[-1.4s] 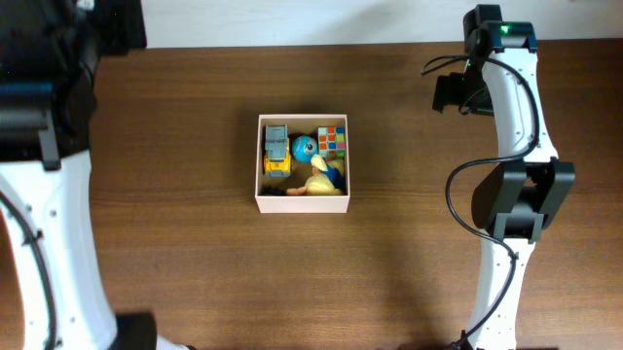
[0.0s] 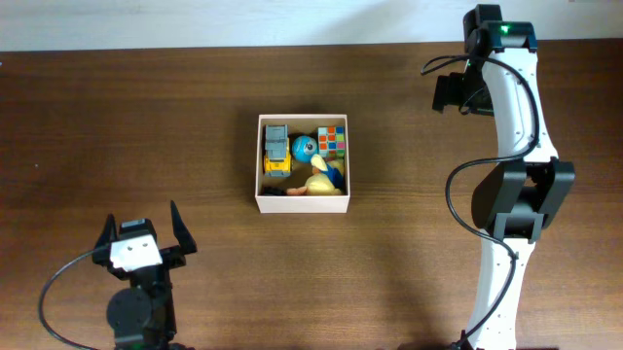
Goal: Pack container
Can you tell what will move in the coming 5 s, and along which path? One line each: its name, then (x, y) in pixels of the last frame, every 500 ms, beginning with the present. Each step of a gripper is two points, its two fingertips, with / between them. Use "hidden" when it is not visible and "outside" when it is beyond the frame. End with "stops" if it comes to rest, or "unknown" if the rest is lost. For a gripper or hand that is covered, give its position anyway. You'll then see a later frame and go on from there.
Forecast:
robot's left gripper: (114, 216)/(171, 204) (121, 232)/(175, 219) (117, 238)/(171, 223) (123, 235)/(176, 223) (139, 229)/(193, 222) stops
robot's right gripper: (444, 109)/(489, 115) (444, 109)/(489, 115) (444, 109)/(489, 115) (444, 109)/(489, 115) (444, 109)/(489, 115) (444, 109)/(489, 115) (441, 111)/(486, 118) (469, 36)/(528, 40) (471, 116)/(532, 116) (443, 199)/(496, 194) (433, 217)/(484, 209)

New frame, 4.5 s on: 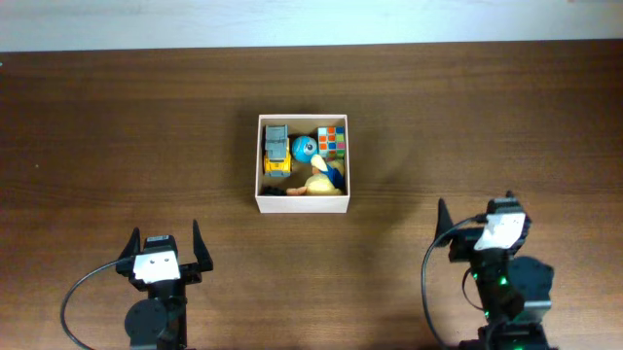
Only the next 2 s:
robot's right gripper: (443, 199)/(496, 194) (433, 217)/(484, 209) (427, 222)/(477, 213) (431, 220)/(482, 210) (431, 220)/(482, 210)

